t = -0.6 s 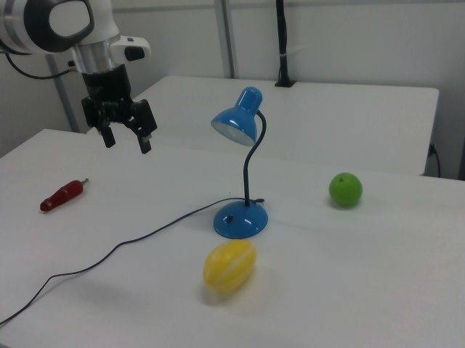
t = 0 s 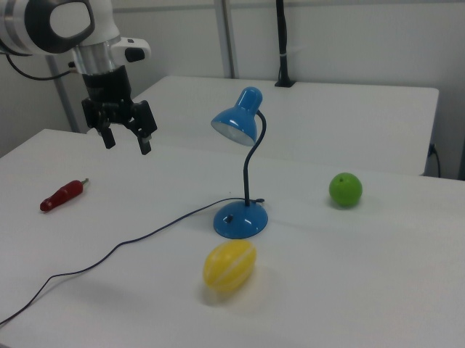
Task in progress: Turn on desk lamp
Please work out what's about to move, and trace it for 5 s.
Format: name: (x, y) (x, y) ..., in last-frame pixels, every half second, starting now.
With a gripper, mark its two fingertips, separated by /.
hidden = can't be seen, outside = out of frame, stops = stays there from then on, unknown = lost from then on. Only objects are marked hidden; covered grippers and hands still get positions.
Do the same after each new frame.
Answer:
black robot gripper: (110, 147)/(146, 153) (117, 151)/(141, 155) (124, 155)/(135, 157) (136, 162)/(139, 162) (158, 175)/(162, 175) (181, 193)/(185, 193) (205, 216)/(208, 214) (216, 214)/(219, 213) (225, 212)/(228, 210) stops

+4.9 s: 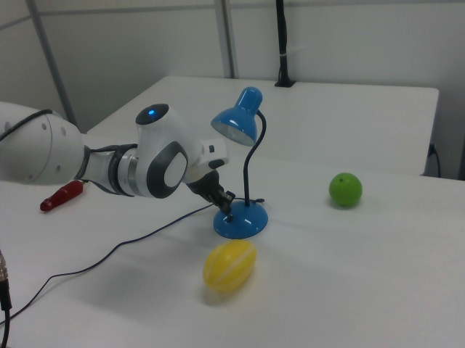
black robot gripper: (226, 213)/(229, 212) (227, 213)/(230, 211) (229, 212)/(232, 211) (229, 213)/(232, 211) (228, 215)/(231, 213) (229, 216)/(232, 215) (230, 217)/(232, 215) (228, 217)/(231, 215) (202, 214)/(205, 212) (167, 199)/(171, 197) (122, 169)/(126, 168)

